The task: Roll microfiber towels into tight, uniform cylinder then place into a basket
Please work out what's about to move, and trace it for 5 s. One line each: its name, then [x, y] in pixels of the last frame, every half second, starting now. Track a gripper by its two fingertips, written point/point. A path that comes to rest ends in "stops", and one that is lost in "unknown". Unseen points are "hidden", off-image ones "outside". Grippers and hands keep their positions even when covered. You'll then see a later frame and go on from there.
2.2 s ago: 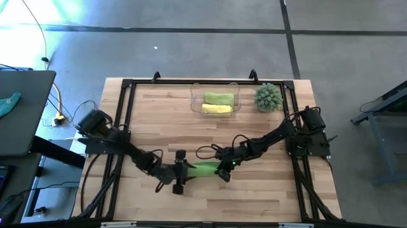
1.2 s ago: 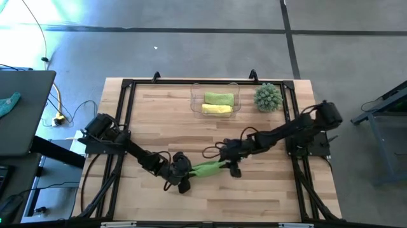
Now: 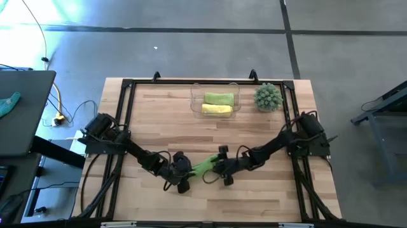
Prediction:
green microfiber towel: [203, 167] [200, 167] [202, 167] [204, 168] [204, 168] [201, 169] [199, 168] [198, 160] [206, 121] [212, 99] [215, 101]
robot's left gripper: [193, 174]/[193, 176] [189, 170]/[189, 175] [197, 170]/[197, 176] [197, 170]/[198, 176] [197, 170]/[197, 176] [197, 170]/[197, 176] [194, 169]/[195, 175] [186, 162]/[188, 168] [185, 153]/[186, 160] [185, 143]/[187, 149] [184, 141]/[186, 147]
robot's right gripper: [213, 169]/[211, 160] [214, 167]/[214, 164] [213, 168]/[214, 167] [213, 169]/[213, 165] [210, 174]/[207, 168] [203, 174]/[200, 164] [203, 171]/[202, 162] [203, 163]/[203, 163] [210, 122]/[210, 122] [220, 98]/[220, 97] [219, 101]/[219, 100]

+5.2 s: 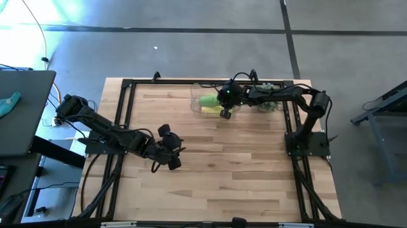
robot's left gripper: [184, 141]/[186, 147] [183, 141]/[185, 147] [183, 139]/[185, 145] [167, 126]/[168, 131] [155, 122]/[156, 126] [165, 136]/[165, 139] [166, 132]/[167, 134] [165, 126]/[166, 129] [164, 126]/[165, 128] [158, 112]/[159, 114] [152, 103]/[153, 105]
robot's right gripper: [219, 103]/[219, 102] [219, 107]/[222, 100] [228, 101]/[231, 93] [240, 117]/[242, 107] [245, 126]/[246, 117] [248, 128]/[248, 119] [247, 130]/[247, 122] [247, 134]/[248, 126] [248, 135]/[249, 127] [252, 131]/[252, 123] [255, 120]/[257, 113]

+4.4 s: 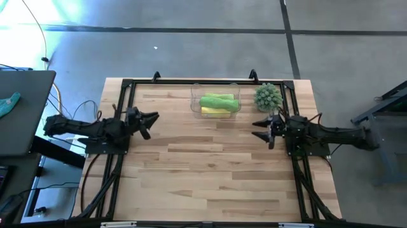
robot's left gripper: [159, 115]/[160, 116] [152, 104]/[153, 105] [148, 98]/[150, 99] [144, 94]/[146, 94] stops
robot's right gripper: [251, 132]/[252, 124] [255, 123]/[256, 115] [258, 111]/[261, 105] [264, 100]/[269, 95] stops

